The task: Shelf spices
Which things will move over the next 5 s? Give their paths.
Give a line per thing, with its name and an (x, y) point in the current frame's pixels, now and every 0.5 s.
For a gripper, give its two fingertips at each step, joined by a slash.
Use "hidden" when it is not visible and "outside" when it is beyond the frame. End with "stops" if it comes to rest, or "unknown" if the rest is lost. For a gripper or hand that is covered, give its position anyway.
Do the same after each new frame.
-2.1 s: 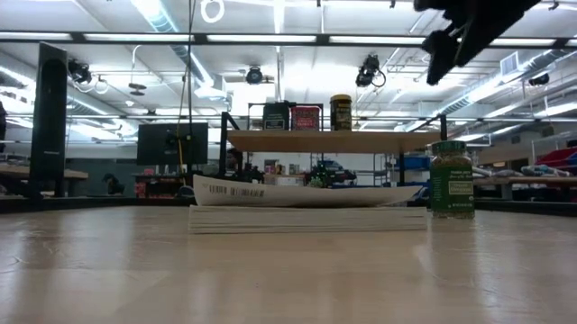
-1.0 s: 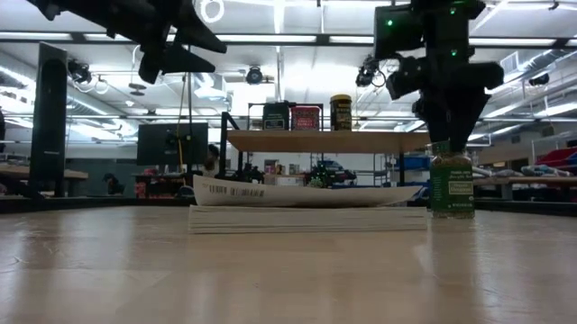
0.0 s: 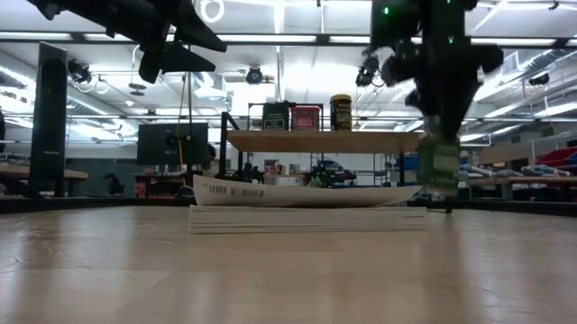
green spice jar: (438, 158) (404, 86) (387, 86) (388, 111) (378, 112) (365, 114) stops
robot's right gripper: (450, 139)/(438, 143) (407, 46)/(400, 52) (390, 87)/(386, 89) (394, 99)/(391, 102) (386, 99)/(383, 102) (385, 98)/(382, 102) (381, 93)/(379, 94) (371, 64)/(371, 64) (358, 77)/(358, 77) (355, 75)/(359, 78) (364, 87)/(372, 92)

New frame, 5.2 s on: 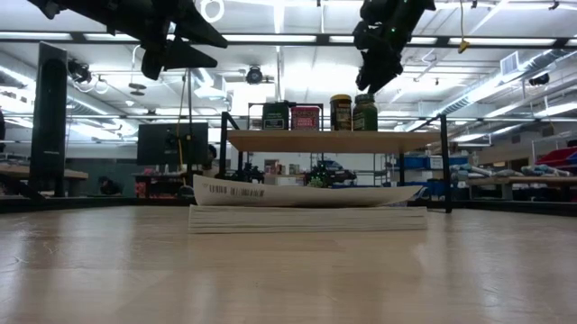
robot's right gripper: (361, 89)/(369, 95) (360, 88)/(369, 95) (359, 98)/(368, 105) (359, 103)/(364, 108) (363, 103)/(366, 107) (369, 104)/(369, 108) (367, 108)/(368, 110) (365, 92)/(367, 95) (377, 34)/(382, 41) (375, 90)/(375, 90) (369, 118)/(369, 118)

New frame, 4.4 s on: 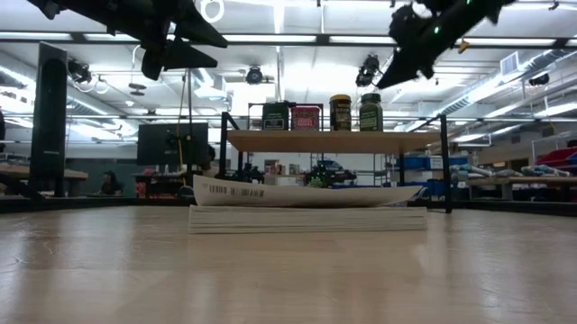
robot's left gripper: (217, 63)/(227, 45) (217, 63)/(227, 44) (217, 63)/(227, 45) (217, 63)/(227, 45) (217, 63)/(227, 45) (217, 63)/(227, 45) (217, 63)/(227, 45) (217, 64)/(227, 45) (217, 65)/(227, 46) (214, 72)/(224, 55) (221, 52)/(233, 38)
robot's right gripper: (379, 85)/(379, 86) (370, 118)/(370, 118) (373, 120)/(373, 120) (377, 124)/(377, 124) (380, 125)/(380, 125) (361, 110)/(361, 110) (352, 100)/(352, 100) (322, 110)/(322, 110) (285, 118)/(285, 118) (288, 59)/(288, 59) outside

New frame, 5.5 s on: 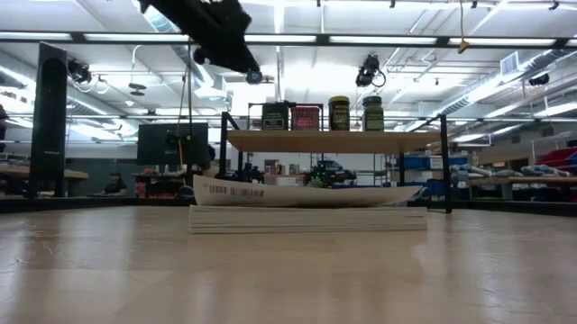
red spice tin: (305, 120) (305, 120) (305, 120) (306, 120) (307, 120) (308, 120) (311, 120) (314, 121) (317, 121) stops
dark green spice tin: (275, 118) (275, 118) (275, 118) (277, 118) (279, 118) (281, 118) (283, 118) (286, 118) stops
robot's left gripper: (247, 70)/(256, 67) (252, 105)/(261, 107) (246, 116)/(255, 118) (252, 132)/(261, 134) (257, 130)/(267, 130) (264, 123)/(275, 122) (268, 120)/(279, 119) (274, 128)/(285, 127) (281, 119)/(291, 119) (273, 123)/(283, 124) (272, 123)/(283, 124)

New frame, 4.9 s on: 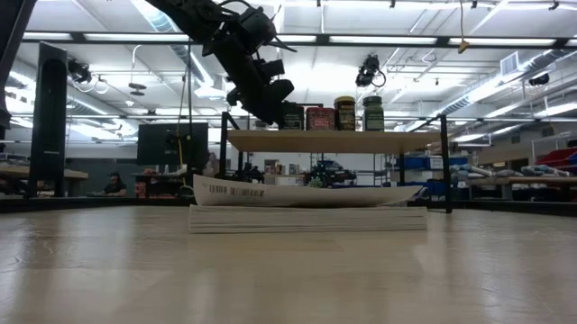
robot's left gripper: (272, 123)/(283, 124) (272, 116)/(282, 117) (236, 25)/(244, 20) (166, 27)/(168, 17) (201, 78)/(200, 69) (207, 87)/(207, 79) (180, 87)/(180, 80) (165, 109)/(164, 103) (164, 113)/(164, 108) stops
robot's right gripper: outside outside outside outside (440, 56)/(440, 56) (429, 86)/(429, 86) (429, 99)/(429, 99) (434, 103)/(434, 104) (440, 102)/(440, 102) stops

